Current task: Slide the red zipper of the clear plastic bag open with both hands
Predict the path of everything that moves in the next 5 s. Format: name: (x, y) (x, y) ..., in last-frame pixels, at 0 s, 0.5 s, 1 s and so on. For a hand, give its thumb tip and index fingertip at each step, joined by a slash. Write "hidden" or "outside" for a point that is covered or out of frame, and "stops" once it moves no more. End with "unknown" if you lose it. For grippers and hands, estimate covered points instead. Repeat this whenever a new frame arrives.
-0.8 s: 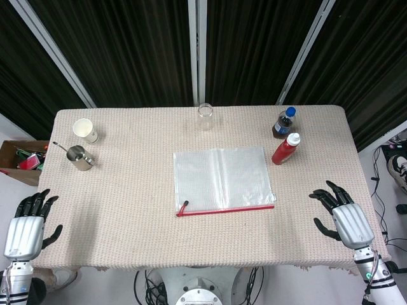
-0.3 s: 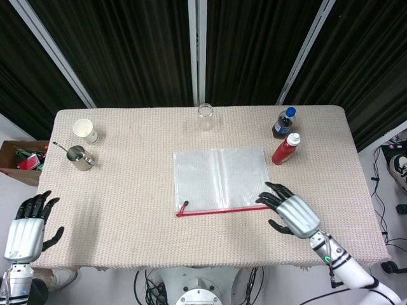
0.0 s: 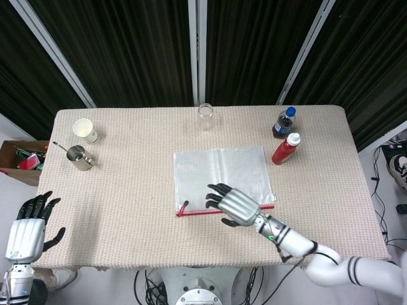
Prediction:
left robot hand: (65, 228)/(61, 199) (66, 229)/(62, 200) (67, 230)/(63, 200) (67, 231)/(63, 201) (68, 232)/(65, 202) (79, 230)/(78, 199) (130, 218)/(135, 192) (169, 215)/(174, 189) (175, 205)/(178, 182) (180, 201)/(183, 179) (184, 206)/(188, 184)
right robot hand: (222, 220)/(206, 207) (201, 215)/(188, 204) (185, 212)/(174, 202) (182, 212)/(171, 203) (182, 211)/(174, 204) (181, 209)/(173, 202) (180, 204)/(172, 199) (179, 198)/(172, 193) (178, 196)/(171, 192) (177, 196)/(170, 192) (175, 198)/(168, 193)

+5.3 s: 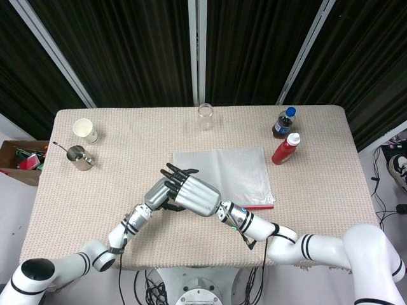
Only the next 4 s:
clear plastic bag with red zipper: (223, 178) (220, 180) (216, 182) (215, 183) (214, 184) (207, 180) (201, 178) stops
left robot hand: (186, 207)/(189, 186) (184, 208)/(188, 190) (183, 204)/(185, 194) (179, 202)/(181, 196) (177, 200)/(178, 194) (168, 191)/(169, 186) (156, 188)/(157, 183) (157, 194)/(158, 189) (127, 195)/(130, 168)
right robot hand: (175, 199)/(167, 194) (178, 202)/(171, 196) (185, 204)/(179, 200) (188, 208)/(183, 204) (195, 208)/(189, 204) (219, 213)/(214, 208) (252, 217)/(246, 212) (263, 215)/(258, 208) (281, 210)/(265, 180)

